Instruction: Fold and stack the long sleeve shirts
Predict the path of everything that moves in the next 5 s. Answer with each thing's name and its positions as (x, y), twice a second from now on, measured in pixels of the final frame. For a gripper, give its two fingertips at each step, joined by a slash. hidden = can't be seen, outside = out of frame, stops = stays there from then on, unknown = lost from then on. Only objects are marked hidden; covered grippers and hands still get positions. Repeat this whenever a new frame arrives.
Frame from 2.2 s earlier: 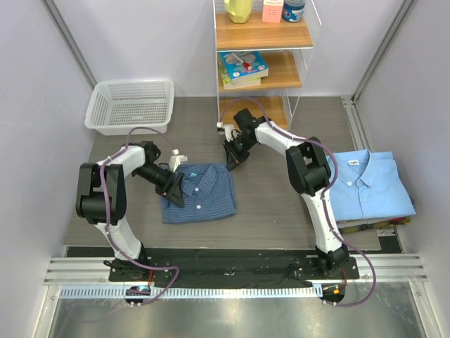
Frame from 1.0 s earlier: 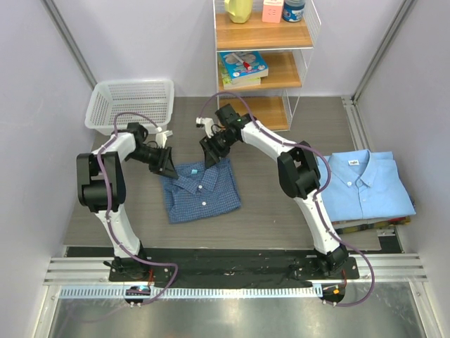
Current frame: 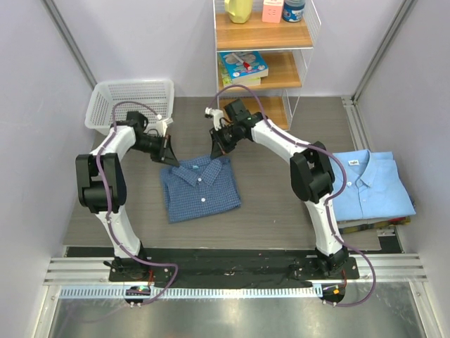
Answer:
dark blue checked shirt: (200, 189) (200, 187) (200, 186) (200, 186) (200, 185) (198, 181) stops
robot's left gripper: (179, 165)/(179, 165) (170, 164)/(176, 164) (164, 174)/(170, 172) (166, 181)/(172, 177) (169, 173)/(169, 172) (165, 174)/(166, 174) (144, 149)/(162, 154) (178, 178)/(185, 180) (184, 203)/(188, 191) (174, 176)/(186, 178) (222, 195)/(225, 210)
robot's right gripper: (213, 157)/(213, 157) (212, 158)/(219, 154) (229, 151)/(234, 149) (224, 165)/(230, 162) (227, 163)/(227, 163) (227, 159)/(227, 159) (228, 148)/(242, 144) (207, 185)/(215, 187) (210, 197)/(218, 204) (231, 178)/(240, 183) (245, 182)/(258, 189)

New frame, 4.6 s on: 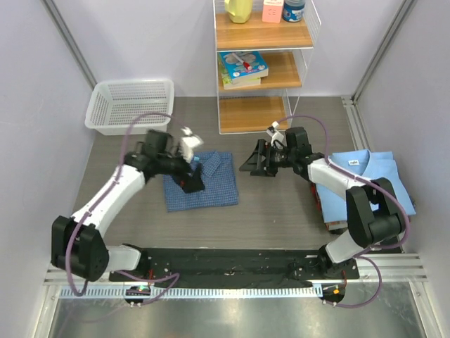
dark blue checked shirt: (200, 181) (199, 181) (200, 181) (201, 181) (231, 180) (265, 180) (305, 183) (326, 175) (331, 174) (342, 177) (350, 181)
robot's left gripper: (193, 173)/(204, 187) (226, 195)/(227, 210) (230, 195)/(230, 196) (234, 186)/(234, 187) (232, 188)/(235, 195) (203, 170)/(212, 192) (195, 170)/(205, 192) (193, 171)/(202, 192) (191, 170)/(200, 191) stops
robot's right gripper: (240, 170)/(250, 174) (245, 182)/(258, 191) (234, 180)/(245, 190) (223, 175)/(233, 188) (224, 181)/(224, 181) (278, 169)/(279, 169) (319, 178)/(320, 178) (336, 169)/(336, 169) (339, 169)/(340, 169) (368, 169)/(369, 169) (376, 178)/(377, 178)

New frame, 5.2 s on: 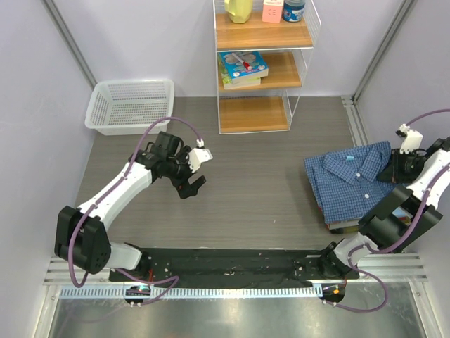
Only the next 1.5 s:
robot's left gripper: (187, 173)/(197, 193) (186, 175)/(195, 195) (181, 172)/(192, 190) (156, 161)/(173, 162)
robot's right gripper: (379, 178)/(380, 178) (380, 178)/(399, 177) (389, 159)/(415, 153) (271, 153)/(289, 140)

